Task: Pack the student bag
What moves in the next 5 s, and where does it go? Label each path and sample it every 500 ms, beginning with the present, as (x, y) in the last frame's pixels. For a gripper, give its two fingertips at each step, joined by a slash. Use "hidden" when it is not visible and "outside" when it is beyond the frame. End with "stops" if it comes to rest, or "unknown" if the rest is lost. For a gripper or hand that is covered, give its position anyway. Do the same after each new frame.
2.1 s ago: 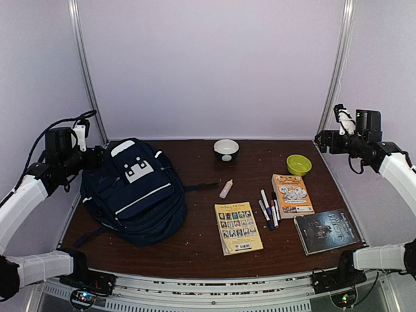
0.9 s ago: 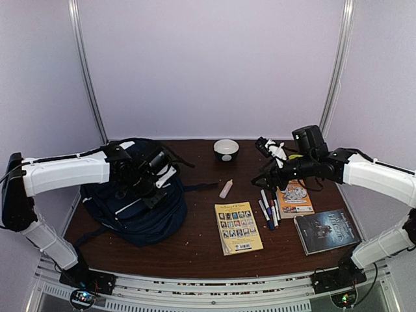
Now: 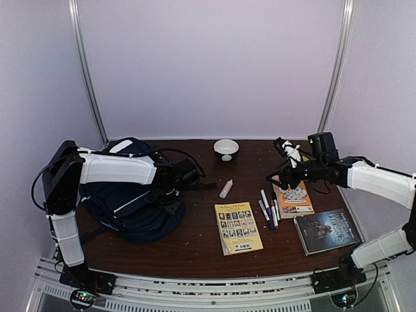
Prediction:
navy blue backpack: (132, 190) (135, 193) (141, 199) (142, 206) (144, 209) stops
robot's left gripper: (161, 203)/(170, 210) (159, 190)/(160, 191) (166, 207)/(167, 208) (172, 228)/(173, 229) (189, 189)/(203, 199) (198, 197)/(212, 198) (214, 211)/(221, 210) (216, 219)/(222, 218) (219, 221)/(222, 221) (221, 220)/(221, 219) (216, 217)/(217, 217)
robot's right gripper: (266, 178)/(274, 169) (267, 177)/(275, 168) (277, 176)/(284, 166) (307, 178)/(316, 171) (298, 187)/(307, 179) (272, 195)/(278, 190) (258, 207)/(264, 204) (256, 210)/(261, 207) (255, 212)/(260, 210) (254, 215)/(261, 213) (250, 216)/(258, 215)

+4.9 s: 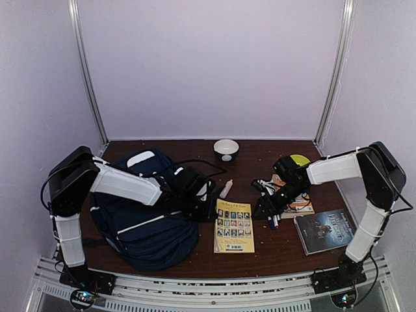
yellow paperback book: (234, 227) (230, 228) (230, 229) (230, 229) (230, 229) (229, 230) (229, 230) (229, 229) (230, 228) (231, 223) (234, 201)
robot's left gripper: (216, 217)/(217, 217) (216, 211)/(217, 211) (218, 198)/(221, 199) (204, 231)/(216, 233) (205, 242)/(217, 244) (207, 246)/(217, 247) (209, 247)/(210, 247) (209, 247)/(209, 247) (209, 247)/(210, 247) (211, 247)/(212, 246) (191, 215)/(208, 217)
robot's right gripper: (252, 218)/(259, 216) (246, 214)/(254, 215) (244, 211)/(251, 213) (248, 203)/(254, 203) (250, 200)/(256, 201) (250, 200)/(256, 201) (251, 201)/(257, 203) (248, 216)/(256, 218) (241, 225)/(249, 230) (241, 225)/(243, 227) (250, 187)/(250, 187)

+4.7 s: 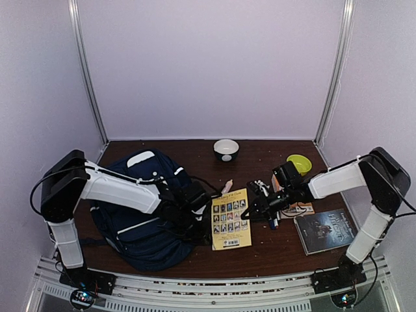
navy blue backpack: (144, 211) (144, 211) (144, 211) (144, 211) (144, 211) (144, 211) (144, 211) (144, 211) (145, 209) (145, 204) (146, 195)
yellow paperback book: (231, 220) (236, 189) (237, 163) (236, 153) (232, 154) (196, 160) (142, 169) (122, 185) (115, 191) (117, 192) (134, 197)
robot's left gripper: (204, 243)/(210, 243) (189, 186)/(213, 189) (203, 172)/(227, 176) (219, 174)/(222, 175) (221, 176)/(222, 176) (180, 176)/(181, 175) (123, 191)/(124, 191) (109, 201)/(110, 201) (99, 209)/(100, 209) (97, 206)/(97, 205) (102, 216)/(102, 215)
robot's right gripper: (242, 218)/(242, 218) (253, 178)/(253, 178) (249, 164)/(250, 164) (251, 153)/(251, 153) (253, 154)/(253, 154) (253, 156)/(254, 154) (208, 205)/(208, 200) (180, 244)/(177, 236) (175, 245)/(173, 240) (170, 210)/(170, 210) (164, 173)/(164, 173)

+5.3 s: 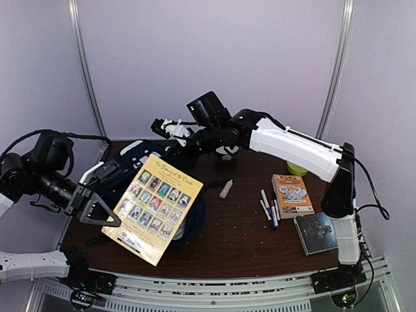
navy blue backpack: (150, 193) (155, 191) (160, 188) (167, 189) (175, 190) (180, 191) (182, 191) (183, 192) (183, 192) (182, 193) (180, 196)
yellow paperback book: (152, 209) (174, 226) (155, 207) (156, 201) (165, 195) (171, 195) (173, 199) (175, 201) (176, 201) (176, 202) (173, 203)
robot's left gripper: (121, 223)/(121, 223) (150, 241)/(151, 241) (144, 223)/(145, 223) (145, 215)/(146, 215) (158, 206)/(159, 206) (146, 209)/(154, 207) (125, 192)/(133, 195) (151, 179)/(160, 195) (165, 182)/(167, 186) (157, 179)/(159, 181) (156, 174)/(157, 175)
robot's right gripper: (166, 159)/(166, 159) (170, 151)/(170, 151) (176, 156)/(176, 156) (175, 159)/(175, 159) (169, 165)/(169, 165) (171, 175)/(171, 175) (179, 182)/(179, 182) (183, 180)/(183, 180) (184, 180)/(184, 180) (188, 194)/(187, 188) (174, 233)/(173, 228)

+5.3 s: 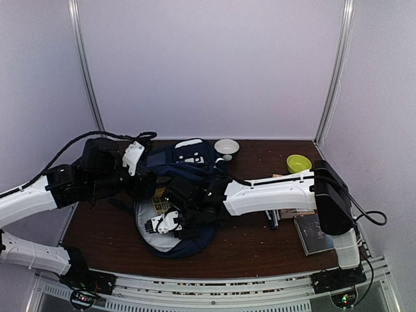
yellow paperback book: (171, 203) (171, 201) (169, 195) (167, 195) hidden hidden hidden hidden hidden hidden hidden
dark Wuthering Heights book: (326, 231) (326, 231) (326, 231) (326, 231) (326, 231) (326, 231) (326, 231) (324, 233) (313, 241) (298, 251) (297, 251)
white marker with blue cap: (268, 214) (268, 214) (268, 214) (268, 214) (268, 214) (268, 214) (268, 214) (268, 214) (265, 215) (259, 215) (259, 215)
white marker with red cap: (274, 214) (274, 214) (274, 214) (274, 214) (274, 214) (274, 214) (274, 214) (274, 214) (271, 214) (266, 214) (266, 214)
robot's left gripper: (153, 175)/(155, 176) (153, 177)/(154, 178) (150, 176)/(152, 177) (147, 179)/(148, 180) (147, 204)/(153, 208) (160, 185)/(171, 194) (199, 194)/(211, 203) (206, 196)/(217, 203) (206, 199)/(218, 206) (204, 203)/(214, 210) (203, 210)/(213, 217)
robot's right gripper: (174, 234)/(172, 223) (162, 231)/(160, 220) (161, 216)/(163, 207) (190, 229)/(188, 211) (270, 210)/(274, 201) (326, 211)/(337, 200) (341, 221)/(354, 214) (339, 227)/(348, 221) (328, 230)/(332, 223) (298, 229)/(301, 221) (304, 223)/(307, 210)

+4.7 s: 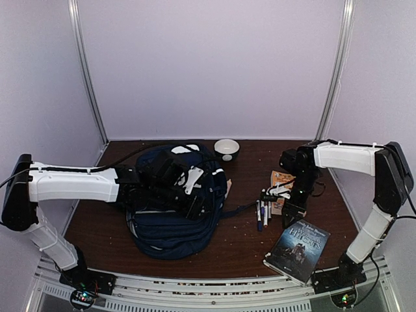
dark Wuthering Heights book: (297, 252) (297, 251) (287, 251) (271, 252) (255, 252) (251, 252) (251, 252) (251, 252) (249, 250) (242, 241) (244, 229)
white marker with blue cap: (259, 215) (259, 215) (255, 214) (249, 213) (243, 212) (242, 212) (242, 212) (242, 212) (242, 212) (242, 212) hidden
white marker with red cap: (266, 214) (266, 214) (263, 213) (259, 211) (255, 210) (254, 209) (254, 209) (254, 209) (254, 209) (254, 209) hidden
robot's left gripper: (201, 206)/(212, 213) (203, 211)/(215, 220) (197, 199)/(217, 214) (193, 201)/(214, 213) (200, 215)/(216, 223) (202, 230)/(220, 238) (213, 245)/(234, 245) (219, 249)/(237, 244) (220, 241)/(238, 239) (223, 226)/(239, 225) (221, 212)/(237, 211)
robot's right gripper: (285, 228)/(287, 219) (327, 234)/(329, 218) (333, 245)/(333, 227) (302, 236)/(299, 219) (259, 211)/(262, 192) (270, 217)/(277, 208) (269, 239)/(276, 234) (264, 241)/(268, 239) (264, 243)/(266, 242) (264, 242)/(266, 241) (256, 225)/(259, 224)

